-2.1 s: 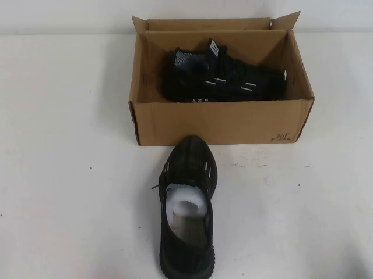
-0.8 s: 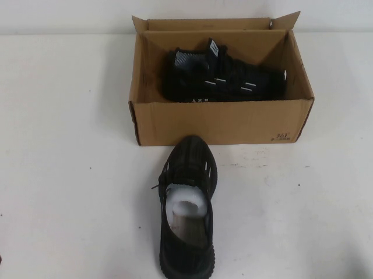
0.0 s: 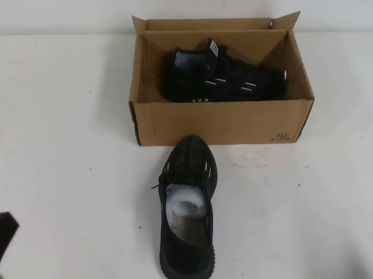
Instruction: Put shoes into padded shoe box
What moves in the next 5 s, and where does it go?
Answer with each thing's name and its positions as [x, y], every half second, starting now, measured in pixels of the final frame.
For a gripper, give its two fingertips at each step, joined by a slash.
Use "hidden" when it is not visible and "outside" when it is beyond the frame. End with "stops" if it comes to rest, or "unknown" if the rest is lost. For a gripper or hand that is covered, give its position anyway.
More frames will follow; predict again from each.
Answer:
black sneaker with white stuffing: [188, 208] [188, 208] [188, 208] [188, 208] [188, 208] [184, 210] [197, 181] [233, 99] [236, 38] [226, 67] [222, 76]
robot's left gripper: [4, 220]/[4, 220] [70, 188]/[70, 188] [169, 175]/[169, 177] [187, 167]/[187, 190] [190, 176]/[189, 193] [192, 187]/[192, 188] [191, 149]/[191, 150] [204, 49]/[205, 49] [223, 7]/[225, 6] [227, 39]/[228, 39] [226, 52]/[227, 52]

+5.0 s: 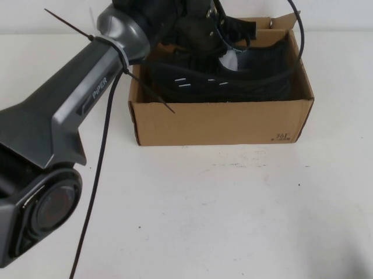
black sneaker with white stuffing: [222, 76] [226, 86] [225, 94] [226, 98] stops
robot's left gripper: [226, 52]/[227, 52] [239, 68]/[240, 68] [233, 84]/[234, 84] [237, 92]/[239, 92] [229, 62]/[258, 67] [222, 45]/[225, 46] [194, 86]/[196, 87] [135, 113]/[135, 113] [121, 128]/[121, 128] [12, 151]/[12, 151] outside

